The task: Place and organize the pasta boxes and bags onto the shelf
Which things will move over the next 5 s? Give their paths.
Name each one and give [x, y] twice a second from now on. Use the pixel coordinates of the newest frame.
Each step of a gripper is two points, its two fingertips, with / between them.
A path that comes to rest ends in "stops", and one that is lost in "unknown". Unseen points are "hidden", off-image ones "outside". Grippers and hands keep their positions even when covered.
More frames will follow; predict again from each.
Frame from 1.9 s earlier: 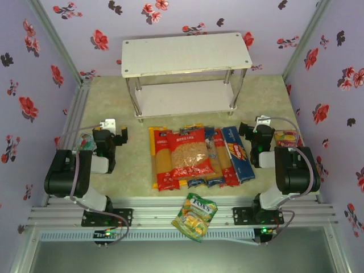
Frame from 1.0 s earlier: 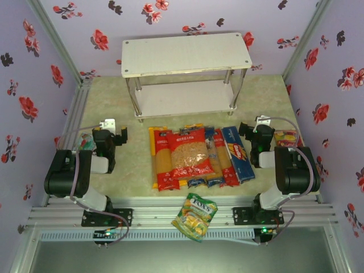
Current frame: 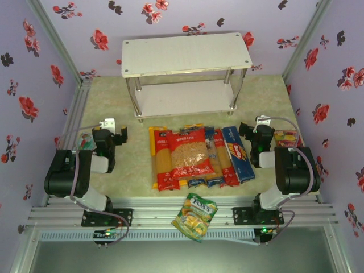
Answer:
blue pasta box: [238, 154] [238, 154] [238, 154] [238, 154] [238, 154] [238, 154] [238, 154] [238, 154] [239, 152] [241, 150] [238, 137]
robot's left gripper: [101, 128]/[121, 127] [101, 127]/[121, 127] [104, 122]/[114, 121] [119, 117]/[128, 115] [132, 131]/[142, 129] [134, 134]/[144, 132] [135, 134]/[144, 131] [134, 133]/[144, 130] stops
robot's right gripper: [246, 123]/[265, 127] [246, 123]/[265, 127] [248, 124]/[263, 127] [241, 112]/[256, 115] [237, 148]/[254, 153] [234, 157]/[253, 161] [232, 162]/[252, 166] [233, 162]/[251, 165] [236, 161]/[245, 163] [241, 159]/[242, 159] [239, 148]/[241, 148]

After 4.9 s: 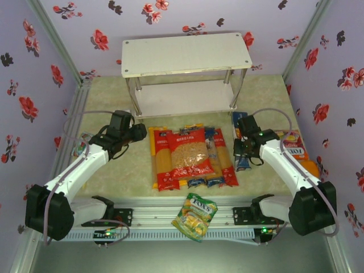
blue pasta box: [241, 142] [227, 121] [219, 105] [219, 98] [220, 95] stops
robot's left gripper: [133, 131]/[143, 129] [134, 125]/[143, 122] [132, 124]/[141, 122] [130, 125]/[139, 122] [129, 125]/[138, 122] [128, 125]/[137, 122] [125, 125]/[135, 122] [124, 124]/[133, 121] [124, 126]/[134, 123] [136, 132]/[146, 132] [149, 148]/[156, 148]
robot's right gripper: [241, 151]/[242, 152] [229, 131]/[231, 131] [219, 113]/[221, 113] [220, 107]/[222, 107] [221, 102]/[223, 102] [214, 99]/[227, 100] [217, 96]/[226, 97] [220, 97]/[221, 97] [219, 98]/[222, 98] [218, 98]/[228, 99] [206, 140]/[218, 140]

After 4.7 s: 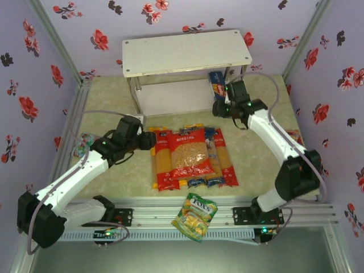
wide red macaroni bag: [189, 154] [190, 154] [190, 154] [190, 154] [189, 152] [189, 150] [190, 138] [192, 115] [193, 102] [194, 96] [194, 96]
robot's left gripper: [144, 137]/[153, 137] [153, 152]/[159, 152] [154, 153]/[163, 153] [145, 151]/[153, 150] [141, 150]/[150, 148] [141, 149]/[149, 147] [140, 148]/[148, 146] [140, 145]/[148, 143] stops
robot's right gripper: [217, 109]/[227, 110] [198, 150]/[212, 148] [181, 154]/[200, 150] [181, 158]/[201, 153] [184, 158]/[195, 156] [188, 155]/[189, 155] [189, 146]/[190, 146] [194, 115]/[195, 115] [196, 104]/[197, 104] [197, 96]/[199, 96] [197, 95]/[198, 95]

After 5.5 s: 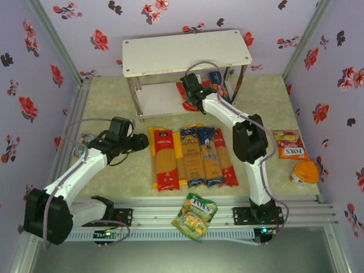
robot's right gripper: [195, 96]/[203, 94] [195, 98]/[207, 96] [199, 94]/[200, 94] [197, 99]/[197, 99] [195, 102]/[197, 102] [190, 104]/[198, 104] [186, 107]/[198, 107] [190, 105]/[205, 105] [194, 111]/[202, 110] [191, 105]/[199, 104] [191, 102]/[199, 101]

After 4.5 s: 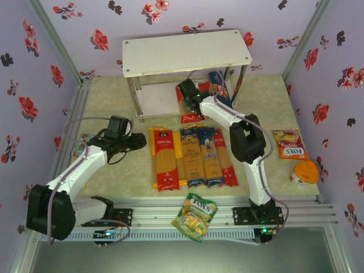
wide red macaroni bag: [193, 102] [194, 99] [194, 95] [195, 92] stops
robot's right gripper: [191, 105]/[199, 104] [190, 102]/[199, 101] [192, 97]/[201, 96] [191, 95]/[204, 94] [193, 99]/[208, 98] [190, 96]/[205, 94] [188, 95]/[202, 94] [188, 91]/[202, 91] [188, 94]/[205, 94] [196, 96]/[203, 96] [200, 101]/[206, 101]

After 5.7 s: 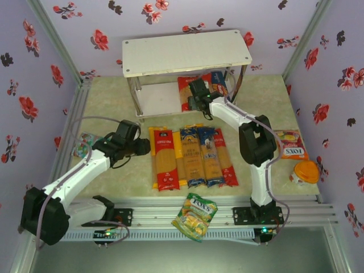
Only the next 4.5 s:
red spaghetti bag: [166, 160] [166, 160] [166, 160] [165, 158] [163, 155] [161, 152] [163, 126] [166, 104] [168, 96] [169, 94]
robot's left gripper: [139, 147]/[147, 146] [148, 155]/[159, 155] [151, 160]/[165, 159] [155, 161]/[168, 159] [164, 159]/[166, 159] [159, 150]/[159, 150] [158, 116]/[159, 116] [165, 101]/[165, 100] [164, 98]/[165, 97] [166, 93]/[167, 92]
robot's right gripper: [194, 104]/[207, 103] [191, 105]/[211, 105] [195, 113]/[215, 113] [197, 113]/[218, 113] [198, 111]/[218, 112] [198, 110]/[219, 111] [197, 109]/[218, 110] [194, 107]/[215, 108] [192, 113]/[212, 113] [182, 124]/[202, 122]

